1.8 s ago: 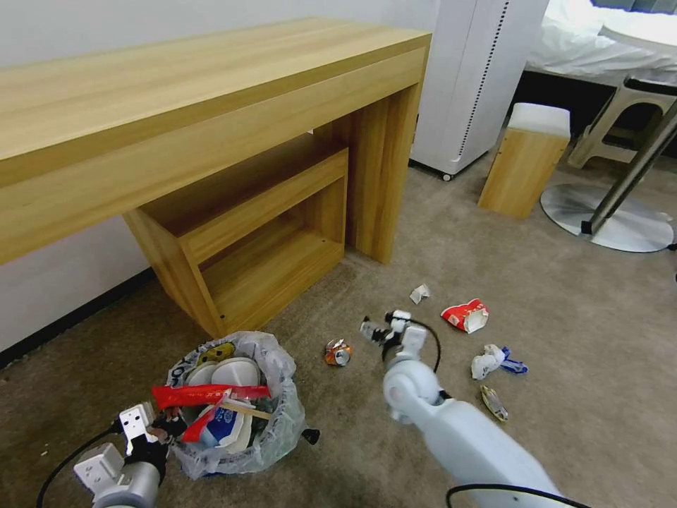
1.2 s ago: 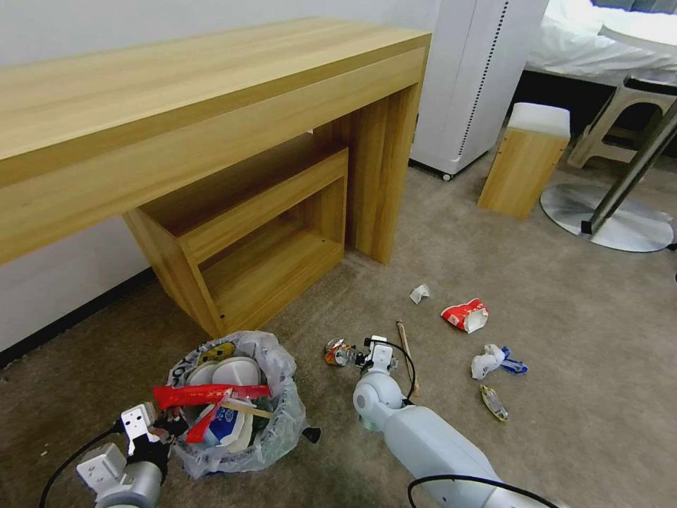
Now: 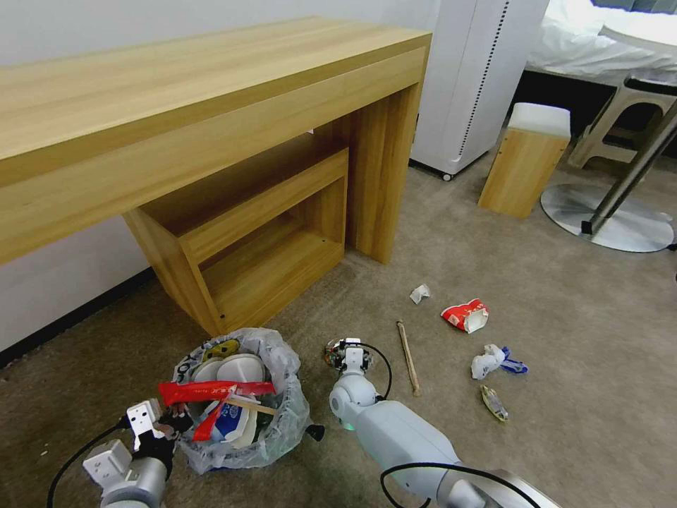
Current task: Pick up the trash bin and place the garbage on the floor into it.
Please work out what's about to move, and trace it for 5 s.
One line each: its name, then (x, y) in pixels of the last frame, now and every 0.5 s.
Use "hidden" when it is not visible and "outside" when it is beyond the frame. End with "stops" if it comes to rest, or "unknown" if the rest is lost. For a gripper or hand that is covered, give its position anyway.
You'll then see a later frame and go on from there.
crushed orange can: (337, 352) (337, 352) (338, 352) (339, 352) (340, 351) (342, 350) (344, 350) (348, 349) (355, 341) (338, 316) (295, 312)
robot's right gripper: (350, 352) (347, 356) (345, 352) (338, 353) (344, 356) (349, 354) (350, 354) (351, 353) (354, 352) (335, 317) (298, 323)

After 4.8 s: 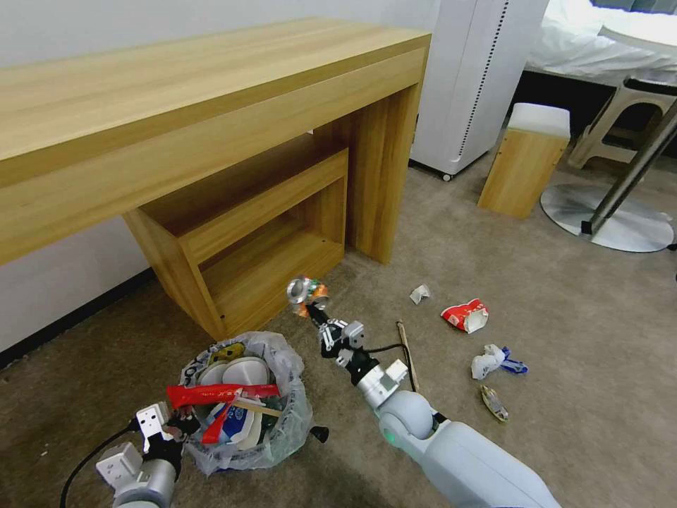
crushed orange can: (308, 296) (275, 335) (246, 371) (239, 394) (248, 397) (253, 401) (254, 404) (254, 407) (255, 412) (258, 416) (259, 418)
robot's right gripper: (310, 314) (277, 346) (264, 392) (252, 409) (256, 410) (252, 422) (249, 425) (251, 425) (239, 418) (245, 369) (346, 243)

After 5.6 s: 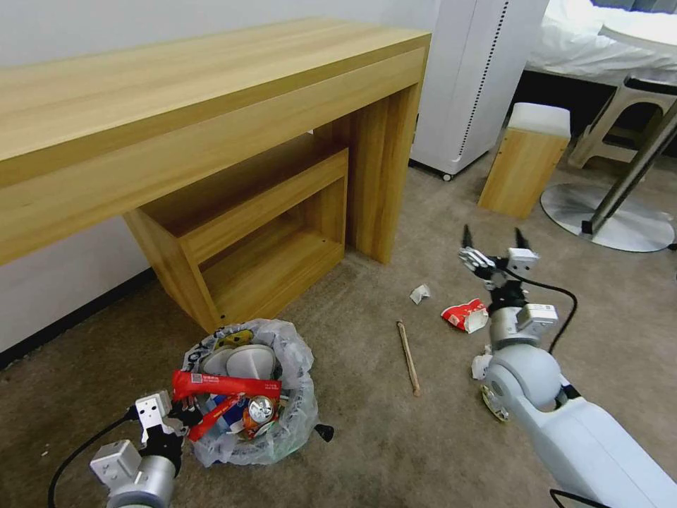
wooden stick: (408, 358) (402, 357) (370, 350) (370, 350) (371, 358) (373, 370) stops
yellow wrapper: (494, 403) (488, 400) (454, 382) (454, 382) (456, 391) (460, 405) hidden hidden hidden (462, 411) (462, 411)
robot's right gripper: (496, 237) (521, 253) (518, 257) (520, 257) (515, 260) (507, 265) (490, 276) (433, 337) (399, 374) (391, 392) (374, 400)

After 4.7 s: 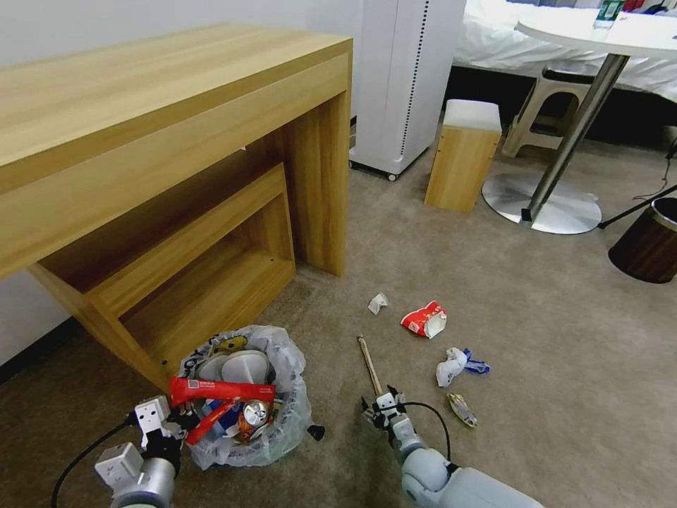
wooden stick: (373, 375) (373, 375) (374, 375) (374, 374) (363, 372) (313, 363) (263, 353) (224, 348) (228, 358) (233, 368) (232, 371)
robot's right gripper: (378, 397) (380, 401) (381, 402) (388, 402) (387, 397) (347, 337) (288, 336) (272, 377) (272, 383) (270, 370) (308, 293)

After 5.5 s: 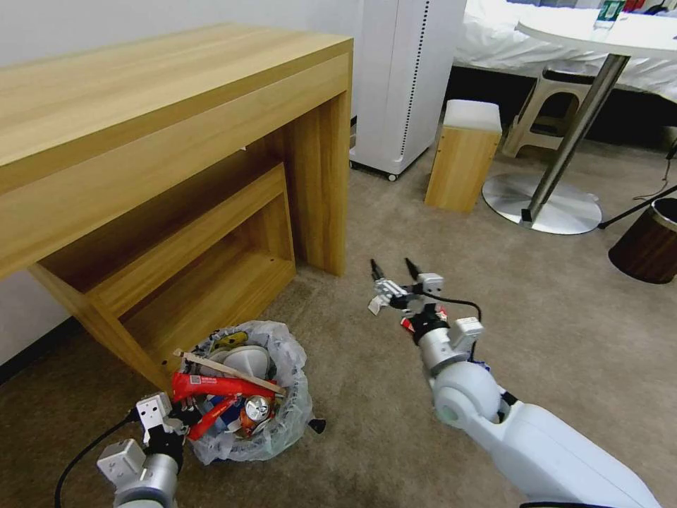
yellow wrapper: hidden (462, 411) (460, 409) (439, 400) (428, 396) (428, 396) (428, 396) (427, 395) (394, 377) (339, 348) (292, 342)
robot's right gripper: (397, 268) (455, 259) (472, 274) (479, 291) (466, 344) (463, 402) (440, 390) (434, 399) (426, 397) (367, 343) (303, 344)

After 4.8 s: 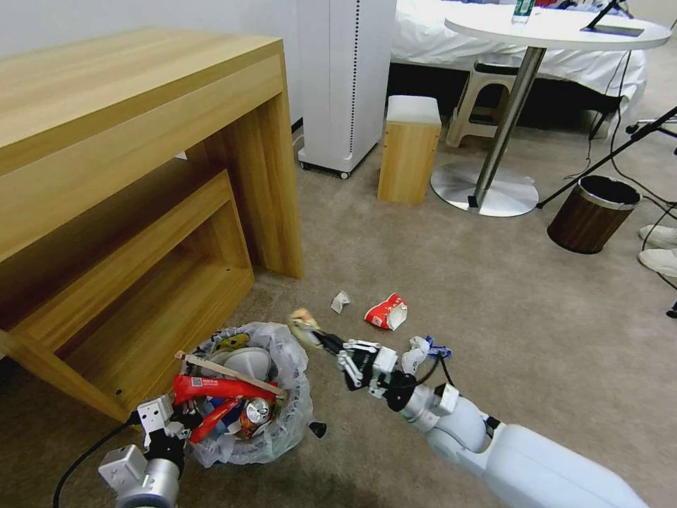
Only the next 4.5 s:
yellow wrapper: (307, 330) (269, 360) (271, 381) (270, 382) (278, 380) stops
robot's right gripper: (325, 339) (287, 364) (286, 388) (281, 383) (277, 365) (343, 296) (420, 297) (433, 336) (424, 347) (414, 354)

